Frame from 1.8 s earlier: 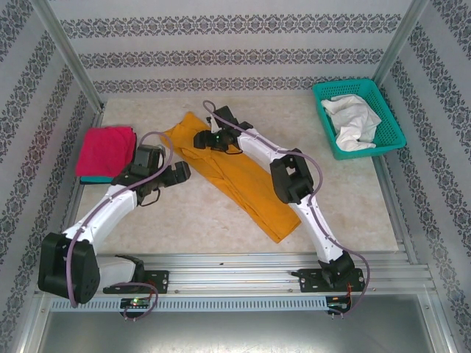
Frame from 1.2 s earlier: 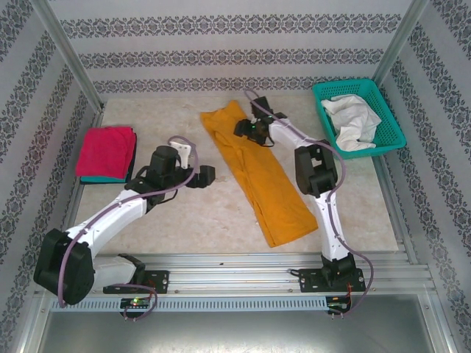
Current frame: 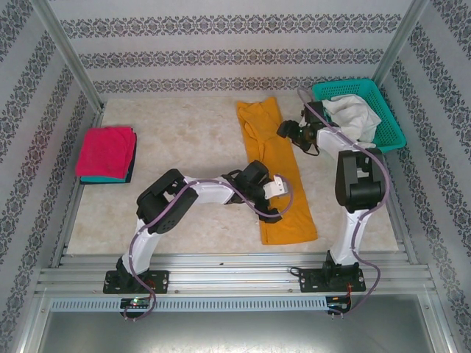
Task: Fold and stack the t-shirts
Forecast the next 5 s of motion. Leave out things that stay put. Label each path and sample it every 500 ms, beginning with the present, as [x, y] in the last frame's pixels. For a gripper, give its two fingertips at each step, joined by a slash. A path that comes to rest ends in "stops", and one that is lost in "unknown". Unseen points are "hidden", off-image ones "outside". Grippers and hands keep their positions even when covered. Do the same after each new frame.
orange t-shirt: [276, 173] [258, 171] [245, 171] [240, 171] [240, 171] [240, 171] [240, 171] [241, 171] [242, 171] [245, 170] [246, 161]
robot's left gripper: [276, 194]/[281, 216] [256, 193]/[262, 213] [238, 190]/[247, 209] [224, 174]/[236, 191] [194, 164]/[209, 175] [187, 162]/[203, 174] [185, 162]/[202, 174] [184, 162]/[202, 174] [183, 162]/[201, 173] [179, 155]/[198, 167] [170, 168]/[189, 185]
robot's right gripper: [281, 133]/[295, 142] [262, 138]/[274, 145] [252, 135]/[266, 141] [260, 142]/[281, 144] [235, 208]/[245, 185] [234, 243]/[234, 225] [235, 233]/[235, 228] [236, 243]/[235, 232] [237, 239]/[237, 233] [245, 233]/[245, 233] [248, 205]/[248, 205]

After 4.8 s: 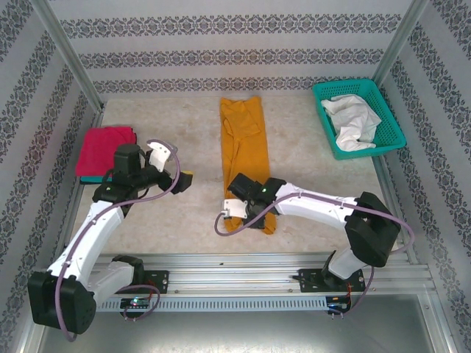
orange t-shirt: [247, 166] [245, 153] [246, 147] [244, 144] [244, 143] [244, 143] [244, 142] [245, 142] [245, 142] [248, 150] [247, 170]
robot's left gripper: [172, 158]/[192, 173] [171, 173]/[189, 192] [172, 174]/[189, 193] [173, 175]/[190, 194] [175, 176]/[191, 195] [175, 176]/[191, 195] [176, 177]/[192, 195] [179, 174]/[195, 191] [182, 171]/[200, 186] [181, 174]/[199, 188] [180, 175]/[198, 189]
robot's right gripper: [248, 218]/[248, 218] [246, 184]/[246, 184] [246, 158]/[246, 158] [242, 149]/[242, 149] [242, 144]/[242, 144] [241, 145]/[241, 145] [241, 148]/[245, 134] [245, 146]/[254, 130] [245, 149]/[257, 143] [255, 173]/[266, 170] [248, 193]/[262, 185]

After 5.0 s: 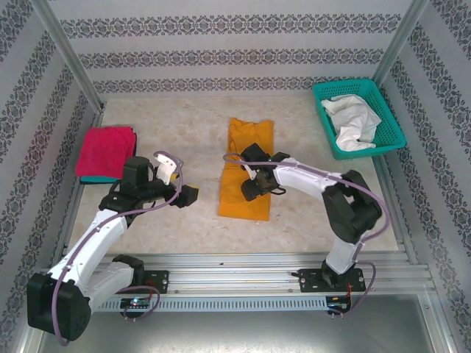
orange t-shirt: [247, 170] [247, 170] [247, 172] [247, 174] [251, 185] [252, 178] [252, 177] [254, 177] [250, 183] stops
robot's left gripper: [180, 175]/[199, 189] [176, 177]/[194, 194] [175, 177]/[194, 194] [174, 177]/[193, 195] [175, 175]/[196, 185] [209, 173]/[225, 169] [227, 170]/[234, 168] [231, 169]/[233, 168] [226, 185]/[226, 185] stops
robot's right gripper: [250, 194]/[264, 187] [237, 215]/[240, 198] [241, 222]/[242, 208] [241, 215]/[241, 214] [249, 223]/[249, 223] [250, 204]/[250, 203] [253, 204]/[253, 204] [253, 203]/[253, 203] [252, 202]/[252, 202] [245, 186]/[245, 186] [246, 167]/[246, 166]

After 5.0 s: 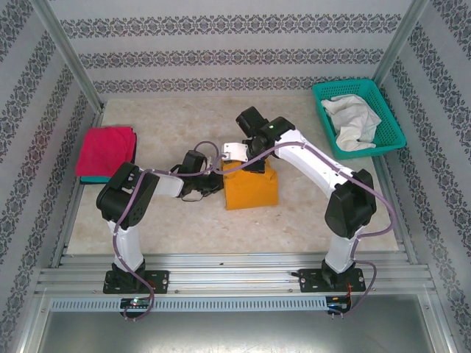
orange t-shirt: [249, 180] [249, 179] [249, 178] [249, 178] [249, 177] [249, 176] [249, 176] [246, 174] [241, 171] stops
robot's left gripper: [228, 186]/[228, 186] [228, 187]/[228, 187] [228, 187]/[228, 187] [227, 186]/[227, 186] [208, 190]/[218, 185] [212, 167]/[226, 161] [222, 169]/[224, 169] [218, 161]/[222, 159] [211, 168]/[222, 163] [218, 173]/[229, 168] [224, 171]/[232, 167]
robot's right gripper: [246, 166]/[246, 165] [242, 159]/[242, 159] [243, 159]/[243, 159] [244, 151]/[255, 132] [264, 149]/[283, 147] [261, 155]/[266, 156] [258, 152]/[261, 153] [261, 154]/[273, 158] [256, 163]/[266, 168] [252, 163]/[260, 168] [250, 163]/[256, 168]

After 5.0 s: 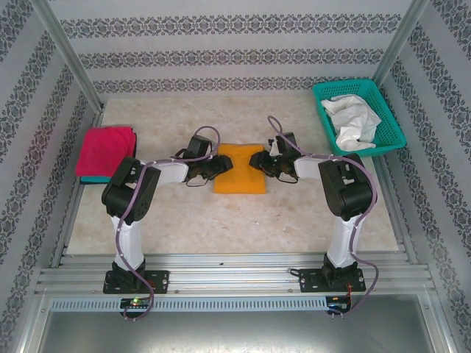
orange t-shirt: [240, 169] [229, 169] [219, 169] [197, 164] [158, 153] [126, 142] [114, 145] [109, 149] stops
robot's left gripper: [224, 171]/[232, 167] [231, 169]/[231, 168] [220, 164]/[221, 164] [189, 164]/[189, 164] [144, 151]/[145, 151] [118, 134]/[119, 134] [105, 135]/[106, 135] [96, 139]/[97, 139] [94, 142]/[95, 142] [83, 146]/[99, 148] [70, 138]/[98, 136]
robot's right gripper: [250, 163]/[256, 168] [246, 163]/[252, 167] [249, 159]/[266, 164] [217, 180]/[232, 167] [195, 190]/[205, 171] [190, 193]/[199, 173] [188, 192]/[197, 173] [187, 195]/[195, 175] stops

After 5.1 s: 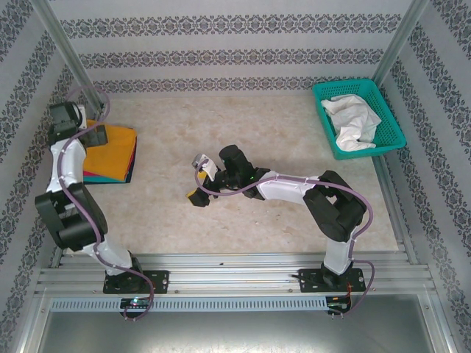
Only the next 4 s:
robot's left gripper: [69, 138]/[98, 135] [87, 142]/[112, 137] [86, 154]/[108, 143] [85, 153]/[108, 143] [87, 146]/[109, 136] [89, 148]/[111, 138] [125, 153]/[152, 152] [134, 177]/[160, 176] [139, 169]/[163, 169]
robot's right gripper: [187, 196]/[195, 178] [187, 197]/[195, 178] [187, 197]/[196, 179] [186, 197]/[195, 178] [186, 197]/[195, 179] [190, 194]/[199, 176] [246, 166]/[267, 153] [306, 168]/[333, 166] [305, 166]/[329, 166]

